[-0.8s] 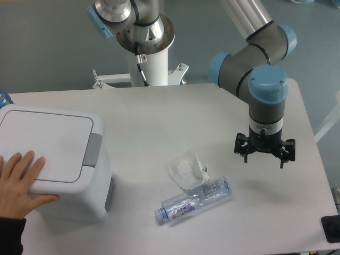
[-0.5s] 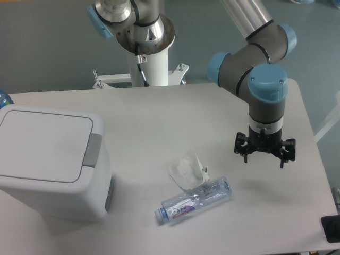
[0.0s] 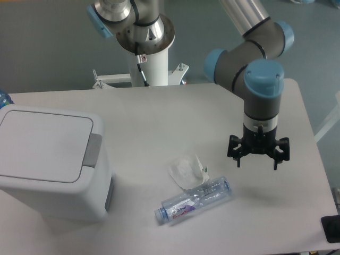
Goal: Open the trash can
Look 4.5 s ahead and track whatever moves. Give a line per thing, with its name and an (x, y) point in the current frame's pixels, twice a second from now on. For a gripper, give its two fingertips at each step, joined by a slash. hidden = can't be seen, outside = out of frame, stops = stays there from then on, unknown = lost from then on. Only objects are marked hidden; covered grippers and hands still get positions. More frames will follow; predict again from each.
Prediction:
white trash can lid: (44, 146) (44, 146) (44, 146) (44, 146) (44, 146) (21, 137) (4, 128) stops
gripper: (277, 165)/(244, 163) (248, 177)/(212, 178) (193, 165)/(152, 165) (143, 164)/(101, 160) (140, 154)/(100, 150) (140, 156)/(100, 153) (141, 158)/(101, 155) (165, 154)/(123, 153) (251, 162)/(215, 164) (266, 154)/(234, 148)

